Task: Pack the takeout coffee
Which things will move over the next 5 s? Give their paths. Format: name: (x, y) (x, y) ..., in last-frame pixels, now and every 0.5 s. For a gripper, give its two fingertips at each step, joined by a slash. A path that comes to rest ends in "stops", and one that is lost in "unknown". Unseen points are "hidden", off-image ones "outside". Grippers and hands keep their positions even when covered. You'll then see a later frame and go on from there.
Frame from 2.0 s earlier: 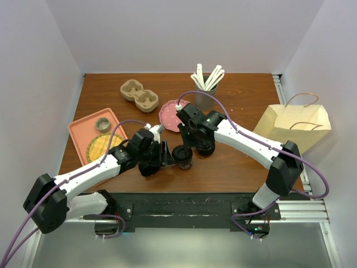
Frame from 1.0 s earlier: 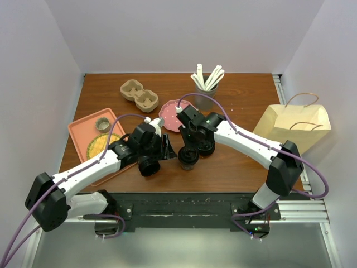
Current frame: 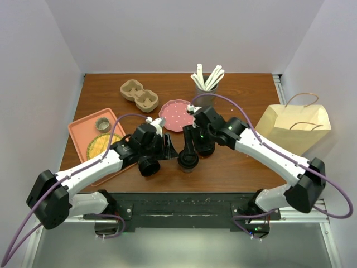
robot's left gripper: (170, 155)/(178, 155) (171, 157)/(179, 157) (172, 158)/(179, 157) (172, 158)/(179, 157) (173, 159)/(180, 159) (178, 165)/(183, 164) (179, 166)/(182, 165) (180, 167)/(183, 166) (182, 168)/(183, 167) stops
robot's right gripper: (185, 151)/(196, 148) (190, 151)/(200, 150) (190, 156)/(199, 156) (189, 158)/(197, 158) (189, 157)/(196, 158) (189, 158)/(196, 158) (189, 157)/(196, 158) (189, 157)/(196, 158) stops

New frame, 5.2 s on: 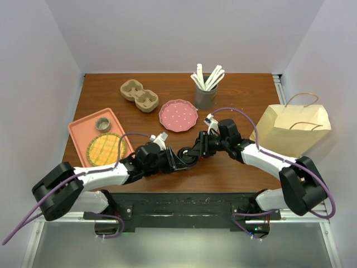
black coffee cup with lid: (187, 158) (187, 158) (186, 157) (186, 157) (186, 157) (186, 157) (197, 161) (221, 157) (232, 151) (234, 152) (238, 162)
robot's left gripper: (184, 168)/(185, 167) (172, 172)/(176, 171) (170, 155)/(180, 155) (143, 148)/(160, 149) (133, 152)/(151, 154) (132, 155)/(149, 156) (131, 154)/(149, 156) (133, 154)/(152, 157) (133, 155)/(151, 158) (139, 147)/(153, 155) (139, 142)/(153, 153)
robot's right gripper: (189, 155)/(193, 155) (189, 152)/(197, 152) (189, 142)/(204, 141) (179, 148)/(197, 142) (177, 155)/(193, 148) (177, 157)/(193, 150) (186, 160)/(201, 155) (219, 155)/(234, 155) (223, 145)/(239, 147) (221, 144)/(241, 146) (224, 141)/(242, 142)

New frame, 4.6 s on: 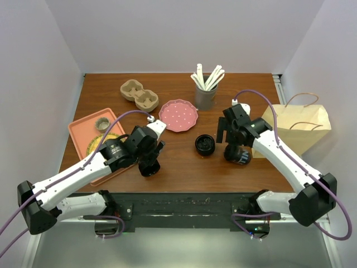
black coffee cup with lid: (238, 155) (239, 165) (240, 176) (246, 185) (248, 190) (248, 190) (248, 190) (249, 191) (240, 183) (222, 162) (225, 153)
robot's left gripper: (138, 144)/(153, 154) (139, 142)/(154, 152) (152, 141)/(165, 151) (165, 141)/(177, 152) (171, 141)/(181, 153) (169, 143)/(179, 156) (167, 144)/(177, 157) (165, 144)/(176, 157) (165, 142)/(176, 155) (164, 141)/(176, 153) (163, 139)/(175, 151)
robot's right gripper: (221, 140)/(242, 142) (226, 144)/(241, 145) (228, 155)/(238, 156) (231, 169)/(245, 171) (228, 177)/(244, 178) (231, 183)/(246, 180) (233, 187)/(244, 184) (236, 188)/(245, 184) (232, 179)/(237, 178) (219, 154)/(223, 155) (228, 150)/(231, 152)

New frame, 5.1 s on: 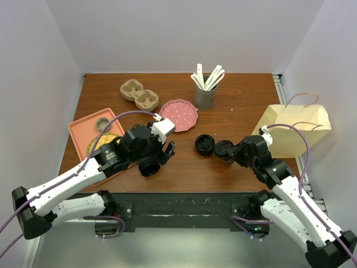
black coffee cup with lid: (225, 151) (228, 152) (226, 151) (227, 144) (227, 141) (225, 142) (224, 142) (223, 144) (228, 139) (236, 138) (235, 139)
robot's left gripper: (162, 139)/(174, 152) (148, 138)/(159, 152) (145, 138)/(156, 153) (145, 138)/(156, 153) (146, 139)/(157, 154) (146, 139)/(157, 154) (146, 139)/(157, 154) (146, 139)/(157, 154) (147, 138)/(158, 153) (140, 132)/(153, 145) (131, 127)/(148, 138)
robot's right gripper: (228, 150)/(232, 153) (230, 154)/(234, 159) (231, 153)/(236, 160) (227, 146)/(233, 151) (232, 138)/(239, 144) (231, 139)/(238, 144) (228, 138)/(237, 146) (229, 138)/(234, 142) (236, 136)/(240, 139) (241, 131)/(246, 131) (234, 127)/(238, 125)

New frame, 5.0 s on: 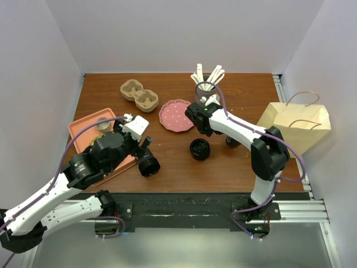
open black coffee cup: (147, 162) (147, 162) (147, 162) (147, 162) (147, 162) (146, 160) (148, 151) (150, 141) (149, 121) (144, 116) (143, 115)
robot's left gripper: (131, 127)/(147, 138) (126, 129)/(144, 140) (127, 129)/(144, 140) (134, 133)/(148, 147) (148, 148)/(155, 164) (145, 146)/(154, 162) (141, 148)/(149, 162) (149, 144)/(149, 144) (138, 115)/(139, 115) (133, 112)/(133, 112) (132, 112)/(135, 112)
robot's right gripper: (233, 127)/(237, 126) (229, 129)/(232, 127) (223, 129)/(230, 126) (217, 121)/(226, 119) (228, 100)/(241, 101) (223, 99)/(236, 100) (224, 97)/(238, 98) (225, 95)/(239, 96) (227, 93)/(241, 94) stops

